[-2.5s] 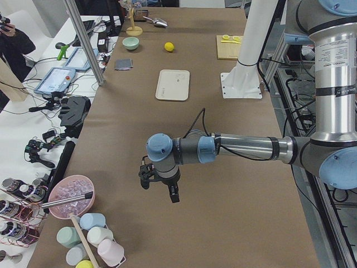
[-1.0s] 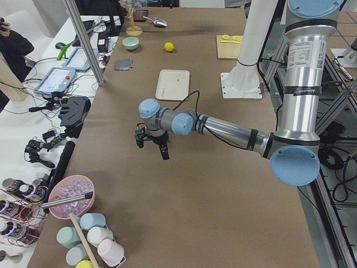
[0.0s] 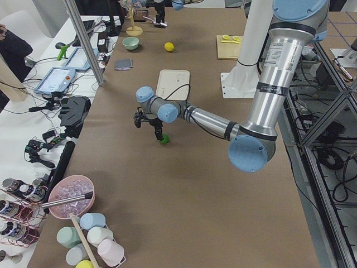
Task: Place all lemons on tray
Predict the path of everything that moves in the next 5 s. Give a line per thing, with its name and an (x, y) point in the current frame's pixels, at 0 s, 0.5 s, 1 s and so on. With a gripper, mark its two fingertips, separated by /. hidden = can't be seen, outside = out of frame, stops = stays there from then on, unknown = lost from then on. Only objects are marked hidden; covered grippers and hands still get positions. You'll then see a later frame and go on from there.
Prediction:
green lemon: (164, 139) (164, 139) (164, 138) (161, 132) (156, 121) (150, 110) (144, 100) (143, 90) (148, 81) (153, 79) (159, 80)
yellow lemon: (169, 47) (169, 47) (169, 47) (169, 47) (169, 47) (169, 47) (168, 46) (166, 48) (160, 52) (162, 57) (166, 63)
robot's left gripper: (162, 140)/(161, 128) (164, 141)/(164, 129) (165, 141)/(165, 134) (161, 137)/(162, 130) (158, 124)/(158, 117) (151, 114)/(152, 107) (145, 103)/(146, 97) (142, 90)/(144, 84) (149, 83)/(150, 77) (156, 81)/(156, 76) (162, 80)/(162, 75)
robot's right gripper: (161, 28)/(164, 24) (160, 37)/(165, 32) (162, 42)/(167, 36) (165, 45)/(169, 39) (166, 47)/(170, 41) (168, 49)/(171, 44) (169, 50)/(172, 46) (164, 49)/(167, 45) (160, 54)/(160, 50) (163, 64)/(161, 61) (169, 71)/(167, 68)

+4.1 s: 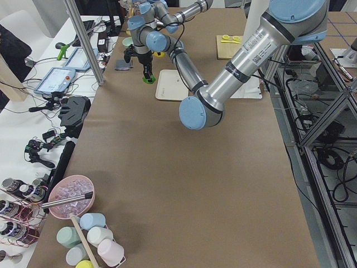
green lemon: (149, 79) (154, 79) (160, 80) (165, 80) (167, 82) (168, 84) (169, 87) stops
yellow lemon: (159, 52) (163, 58) (167, 64) (170, 69) stops
robot's left gripper: (150, 82)/(151, 77) (157, 81)/(158, 76) (162, 80)/(163, 76) (166, 83)/(166, 79) (168, 85)/(168, 80) (169, 86)/(169, 81) (169, 86)/(168, 77) (155, 103)/(156, 93) (143, 141)/(147, 128) (158, 172)/(162, 156) (178, 175)/(180, 158)
robot's right gripper: (160, 56)/(160, 53) (164, 66)/(162, 63) (170, 71)/(168, 68) (172, 71)/(170, 68) (171, 70)/(169, 67) (168, 68)/(166, 64) (160, 57)/(160, 54) (154, 41)/(154, 40) (161, 36)/(160, 35) (169, 29)/(167, 27) (168, 20)/(168, 15)

